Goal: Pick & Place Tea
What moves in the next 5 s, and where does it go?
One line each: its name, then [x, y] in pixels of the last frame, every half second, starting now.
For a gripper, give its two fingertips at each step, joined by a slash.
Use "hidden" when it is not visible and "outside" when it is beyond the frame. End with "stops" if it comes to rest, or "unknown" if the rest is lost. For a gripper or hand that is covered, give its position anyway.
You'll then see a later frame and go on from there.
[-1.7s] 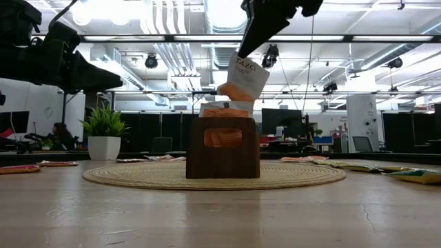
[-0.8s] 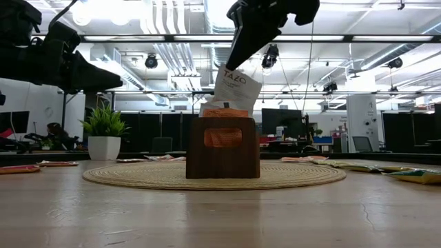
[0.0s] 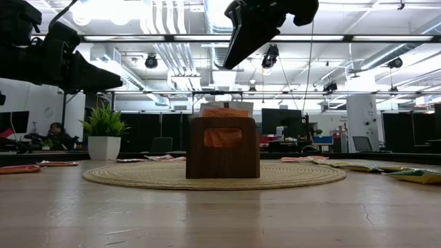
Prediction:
robot's right gripper: [228, 68]/[228, 67] [231, 76]/[227, 75] [238, 109]/[234, 112] [242, 120]/[238, 123] [247, 119]/[247, 119] [255, 119]/[255, 119] [263, 121]/[260, 121] [267, 120]/[254, 118] [252, 97]/[246, 97] [234, 96]/[231, 100] [231, 91]/[228, 96]

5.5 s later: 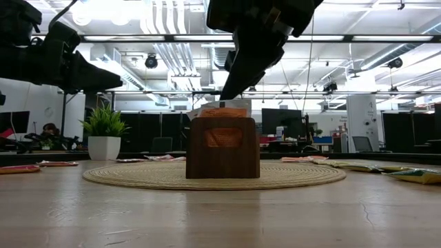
robot's right gripper: [225, 95]/[223, 99] [226, 100]/[224, 103] [232, 111]/[231, 111] [239, 113]/[239, 113] [242, 103]/[242, 103] [245, 111]/[245, 111] [250, 111]/[246, 112] [263, 89]/[253, 91] [267, 106]/[266, 106] [305, 136]/[309, 136] [310, 143]/[314, 144]

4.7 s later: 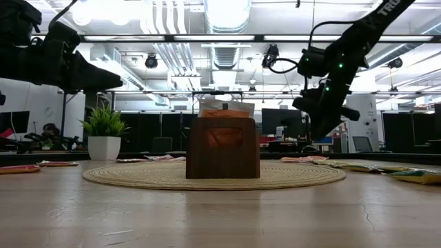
orange tea packet: [296, 159] [296, 159] [294, 159] [292, 160] [290, 160] [290, 160] [290, 160] [290, 160] [290, 160] [289, 159] [289, 152]
robot's right gripper: [313, 141]/[317, 141] [312, 146]/[316, 147] [311, 152]/[314, 153] [299, 167]/[303, 168] [304, 159]/[304, 159] [299, 140]/[299, 140] [298, 143]/[299, 143] [295, 142]/[302, 143] [296, 159]/[306, 160] [301, 169]/[305, 169] [296, 153]/[296, 153]

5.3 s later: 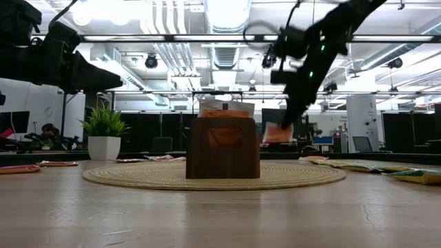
orange tea packet: [278, 134] [269, 104] [258, 98] [241, 95] [225, 94] [227, 98] [227, 101] [225, 102] [224, 103] [223, 111] [223, 122]
robot's right gripper: [282, 128]/[282, 128] [272, 97]/[272, 97] [263, 88]/[263, 88] [244, 80]/[244, 80] [232, 81]/[232, 81] [235, 84]/[235, 84] [235, 86]/[235, 86] [231, 87]/[231, 87] [234, 91]/[234, 91] stops

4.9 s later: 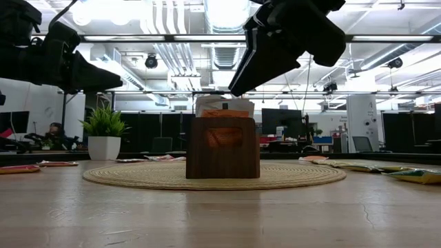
robot's right gripper: [234, 93]/[233, 90] [226, 82]/[225, 78] [231, 98]/[230, 94] [233, 116]/[232, 111] [230, 90]/[229, 87] [244, 89]/[243, 86] [244, 91]/[243, 87] [242, 122]/[242, 120] [243, 128]/[245, 128] [251, 135]/[256, 137] [249, 135]/[255, 138]

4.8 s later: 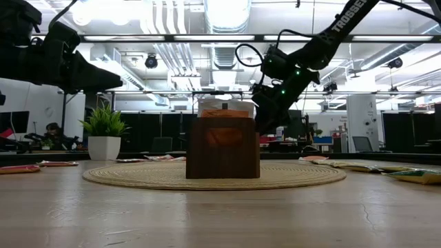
orange tea packet: hidden hidden hidden hidden hidden hidden hidden hidden hidden [235, 101] [232, 88]
robot's right gripper: [250, 134]/[256, 136] [241, 148]/[247, 151] [240, 163]/[245, 164] [238, 162]/[243, 163] [245, 156]/[250, 156] [232, 162]/[237, 163] [237, 163]/[239, 162] [242, 152]/[242, 152] [248, 122]/[248, 121] [241, 99]/[241, 99] [238, 88]/[238, 87]

